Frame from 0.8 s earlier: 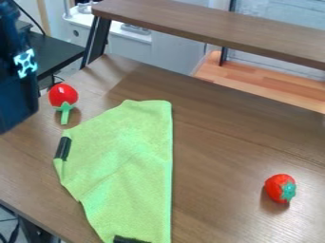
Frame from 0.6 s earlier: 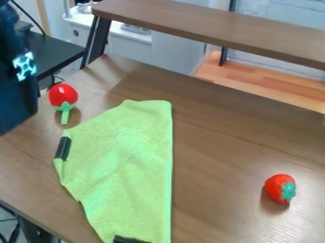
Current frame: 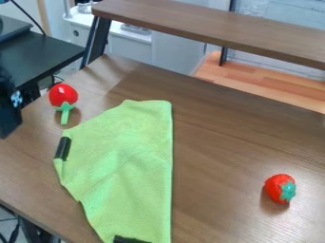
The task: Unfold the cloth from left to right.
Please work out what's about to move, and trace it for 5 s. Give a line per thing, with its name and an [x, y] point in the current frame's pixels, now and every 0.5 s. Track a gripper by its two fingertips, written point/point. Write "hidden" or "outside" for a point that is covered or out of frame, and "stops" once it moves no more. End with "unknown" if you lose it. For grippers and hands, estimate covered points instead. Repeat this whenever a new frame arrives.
green cloth: [124, 169] [124, 169] [124, 169] [124, 169] [124, 169] [124, 169] [124, 169] [123, 170] [124, 167] [132, 175] [138, 173]
black robot gripper: [2, 138]/[0, 145] [26, 144]/[0, 146] [34, 139]/[2, 140] [43, 135]/[7, 136] [55, 139]/[23, 140] [67, 144]/[39, 144] [72, 150]/[53, 150] [64, 159]/[59, 159] [64, 128]/[58, 129] [107, 122]/[101, 123] [150, 112]/[144, 113]

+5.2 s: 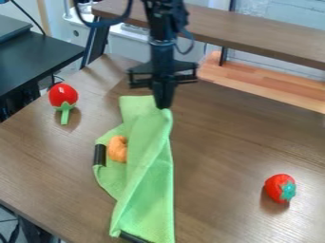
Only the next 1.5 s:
green cloth: [141, 171] [154, 157] [172, 156] [190, 166]
black robot gripper: [167, 108]/[160, 109] [206, 111]/[200, 111] [236, 108]/[230, 108] [248, 106]/[242, 106]

